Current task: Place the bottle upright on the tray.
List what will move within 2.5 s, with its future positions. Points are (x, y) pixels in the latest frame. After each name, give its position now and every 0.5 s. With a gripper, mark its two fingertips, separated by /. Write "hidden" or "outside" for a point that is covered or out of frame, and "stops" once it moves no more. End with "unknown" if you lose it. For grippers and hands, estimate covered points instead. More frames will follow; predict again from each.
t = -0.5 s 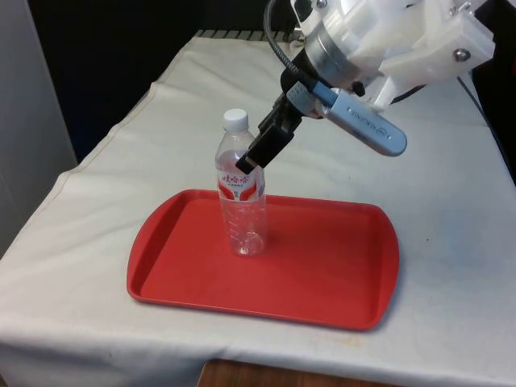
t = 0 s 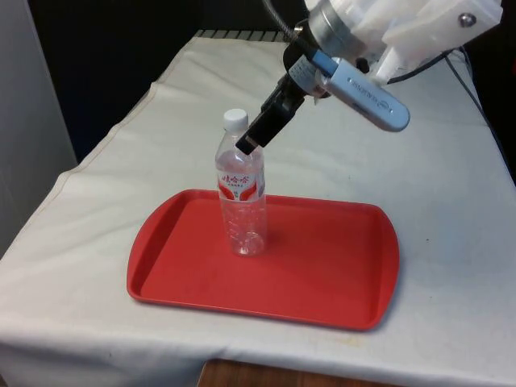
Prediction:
black two-finger gripper: (243, 149)/(245, 144) (242, 121)/(238, 126) (239, 97)/(231, 108) (229, 84)/(223, 98) (224, 70)/(220, 87) (223, 55)/(220, 74)

